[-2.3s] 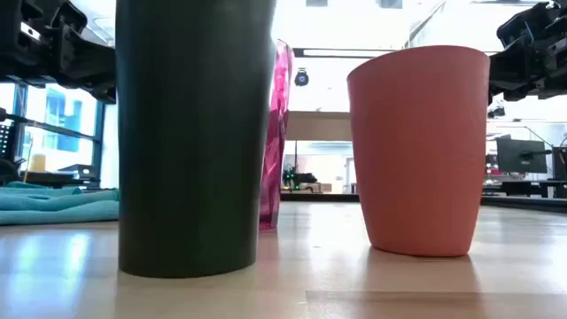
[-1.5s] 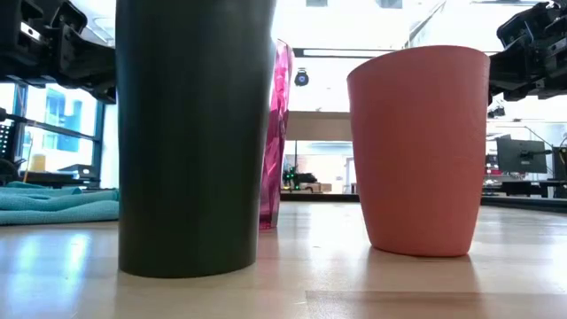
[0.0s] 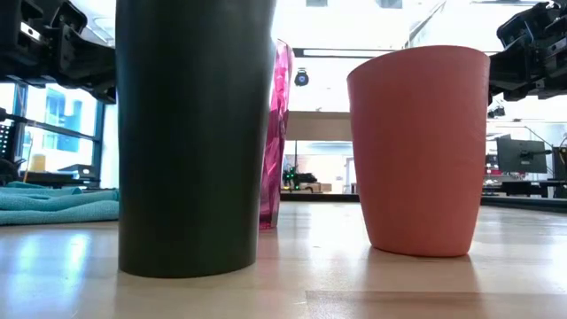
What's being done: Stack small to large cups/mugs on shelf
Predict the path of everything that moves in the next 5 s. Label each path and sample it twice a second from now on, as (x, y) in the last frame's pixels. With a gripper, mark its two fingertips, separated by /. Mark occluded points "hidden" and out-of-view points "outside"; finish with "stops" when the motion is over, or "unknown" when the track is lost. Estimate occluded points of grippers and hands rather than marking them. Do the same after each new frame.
robot's left gripper: (149, 46)/(143, 40) (148, 46)/(142, 39) (144, 38)/(137, 25) (141, 21)/(134, 6) (133, 40)/(126, 25) (136, 42)/(130, 27) (136, 42)/(130, 27) (130, 5)/outside outside (146, 2)/outside outside
robot's right gripper: (451, 71)/(440, 79) (451, 71)/(440, 79) (450, 74)/(439, 78) (445, 46)/(438, 66) (444, 54)/(438, 74) (441, 67)/(437, 86) (438, 74)/(434, 91) (442, 47)/(435, 65) outside/(456, 0) outside/(452, 6) outside/(446, 19)

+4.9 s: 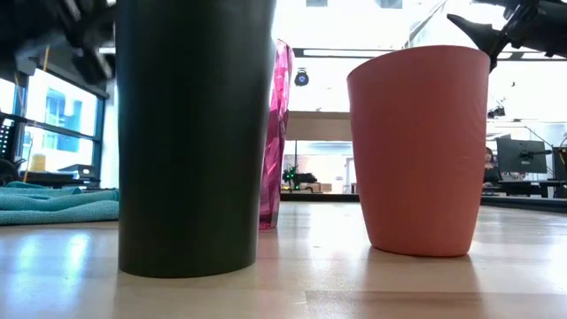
translucent pink tumbler: (245, 131) (245, 131) (245, 131) (242, 129) (240, 130) (240, 131) (240, 131) (240, 131) (234, 128) (250, 78) (242, 27)
robot's left gripper: outside outside (240, 31)/(241, 12) (252, 59)/(255, 43) (264, 52)/(268, 35) (259, 55)/(263, 39) (240, 49)/(242, 38) (240, 57)/(242, 43) (235, 76)/(236, 71) (255, 37)/(255, 37) (249, 1)/(249, 1)
robot's right gripper: outside/(447, 16) (454, 4)/(444, 24) (449, 17)/(441, 36) (448, 25)/(439, 43) stops

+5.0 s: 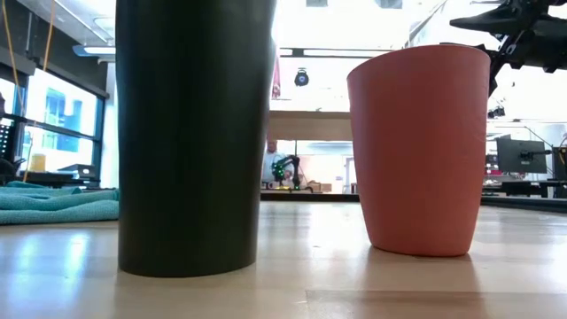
robot's left gripper: (249, 1)/(249, 1) (226, 16)/(226, 16) (226, 43)/(226, 43) (227, 46)/(229, 45) (233, 31)/(238, 25) outside outside outside (235, 1)/outside outside (249, 30)/(243, 3)
robot's right gripper: (448, 26)/(439, 44) (444, 31)/(436, 49) (442, 34)/(435, 52) (442, 37)/(435, 55) (441, 41)/(435, 59) (441, 42)/(435, 59) (447, 37)/(439, 56) outside/(457, 14) outside outside/(471, 4) outside/(471, 4)

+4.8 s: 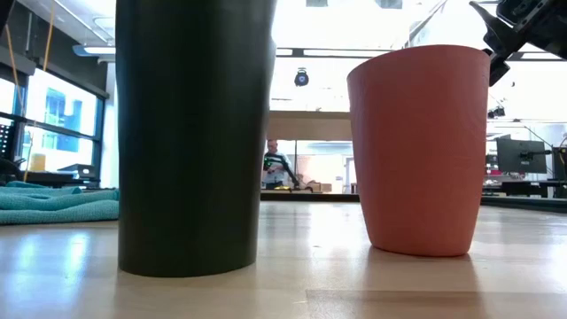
black cup: (192, 129) (191, 128) (222, 102) (261, 70) (299, 38) (300, 30) (298, 28) (293, 37) (288, 46) (286, 54) (283, 62)
robot's left gripper: (244, 27)/outside (245, 25)/(244, 23) (245, 2)/(245, 2) outside outside outside outside (277, 3)/(277, 3) (283, 11)/(283, 11) (285, 25)/(285, 25) (276, 31)/(276, 31)
robot's right gripper: outside/(471, 4) outside/(471, 6) outside/(469, 11) outside/(467, 12) outside/(461, 22) (473, 4)/(456, 27) (468, 10)/(453, 32) (460, 16)/(447, 38) (460, 18)/(447, 39) stops

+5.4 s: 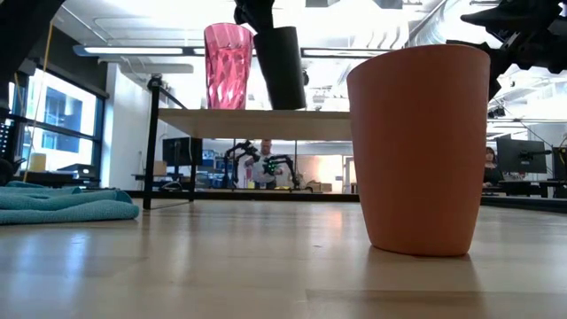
robot's left gripper: (276, 31)/(276, 31) (279, 35)/(279, 35) (278, 35)/(278, 35) (275, 37)/(275, 37) (275, 37)/(275, 37) (275, 43)/(275, 43) (278, 43)/(278, 43) (278, 43)/(278, 43) (277, 45)/(279, 42) (281, 20)/(283, 16) outside
robot's right gripper: (459, 22)/(446, 42) (459, 23)/(446, 43) (458, 27)/(446, 48) (458, 27)/(446, 47) (458, 27)/(446, 47) (458, 27)/(446, 47) (458, 27)/(446, 47) (458, 27)/(446, 47) (458, 27)/(446, 47) (458, 27)/(446, 47) (465, 6)/(451, 29)

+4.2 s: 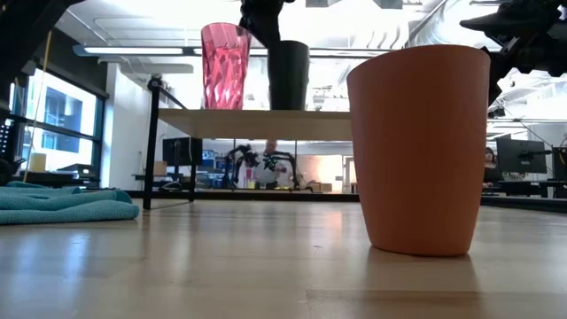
robot's left gripper: (280, 41)/(282, 38) outside outside outside outside outside outside outside stops
robot's right gripper: (458, 27)/(446, 47) (458, 27)/(447, 48) outside/(454, 0) outside outside/(439, 5) (435, 5)/(435, 41) (416, 53)/(425, 79) (416, 53)/(425, 77) (399, 65)/(405, 84) (408, 68)/(407, 87) (393, 71)/(392, 90)

